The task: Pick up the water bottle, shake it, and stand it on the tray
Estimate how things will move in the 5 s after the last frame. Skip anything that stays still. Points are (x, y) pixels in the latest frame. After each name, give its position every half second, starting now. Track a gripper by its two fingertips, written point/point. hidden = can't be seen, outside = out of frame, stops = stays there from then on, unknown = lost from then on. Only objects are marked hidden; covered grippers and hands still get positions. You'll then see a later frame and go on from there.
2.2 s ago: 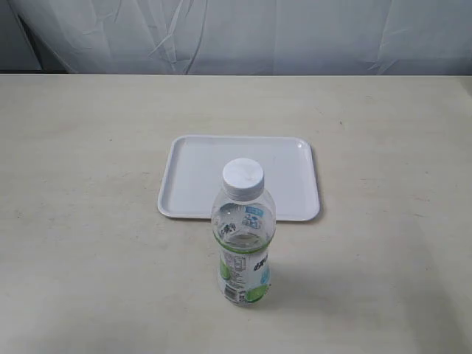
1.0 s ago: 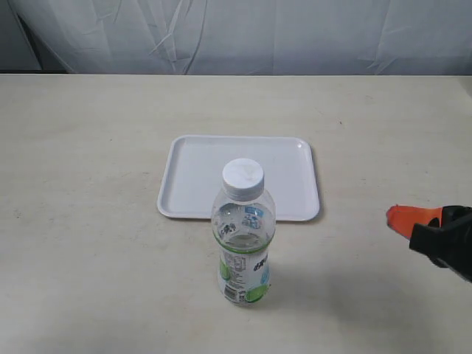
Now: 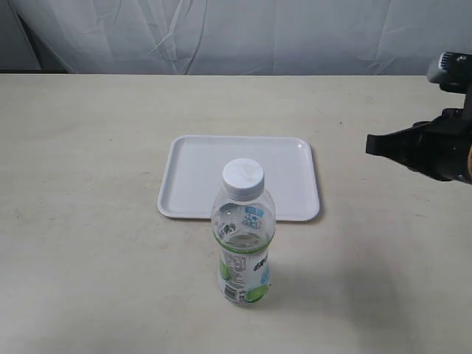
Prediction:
clear water bottle with white cap: (243, 235) (243, 235) (243, 235) (243, 235) (243, 235) (236, 237) (219, 243) (223, 202) (237, 158) (251, 159) (264, 167)
robot's right gripper: (394, 141)/(394, 141) (331, 231)/(331, 231) (283, 282)/(284, 282) (243, 319)/(303, 276) (228, 273)/(287, 219) (216, 260)/(274, 207) (206, 263)/(242, 228) (189, 212)/(233, 184) (217, 172)/(264, 156) (209, 184)/(254, 159) (235, 208)/(278, 187)

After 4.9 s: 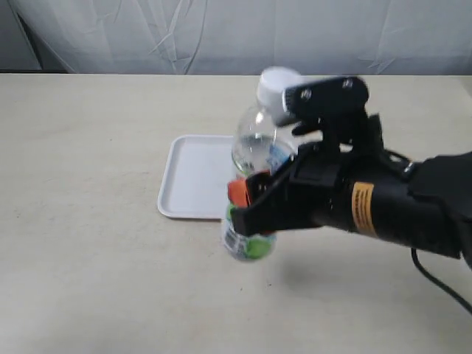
clear water bottle with white cap: (262, 165) (274, 172) (259, 154) (227, 196) (234, 173) (241, 149) (248, 126) (245, 106) (226, 87) (223, 98) (243, 119)
robot's right gripper: (231, 189)/(276, 168) (236, 192)/(281, 172) (222, 169)/(269, 151) (196, 213)/(240, 190) (189, 209)/(234, 184) (231, 172)/(274, 147) (224, 142)/(264, 123) (214, 122)/(253, 108) (181, 91)/(214, 94) (200, 104)/(235, 92) (222, 133)/(256, 116)

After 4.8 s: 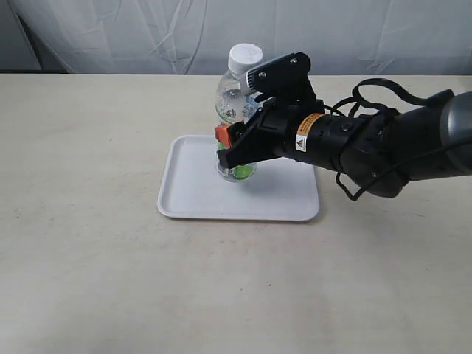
clear water bottle with white cap: (240, 115) (249, 126) (249, 127) (242, 121) stops
robot's right gripper: (218, 131)/(252, 112) (227, 140)/(261, 126) (227, 142)/(261, 128) (233, 164)/(272, 147) (262, 169)/(271, 165) (297, 183)/(298, 183) (346, 179)/(347, 179) (389, 156)/(389, 156) outside outside outside

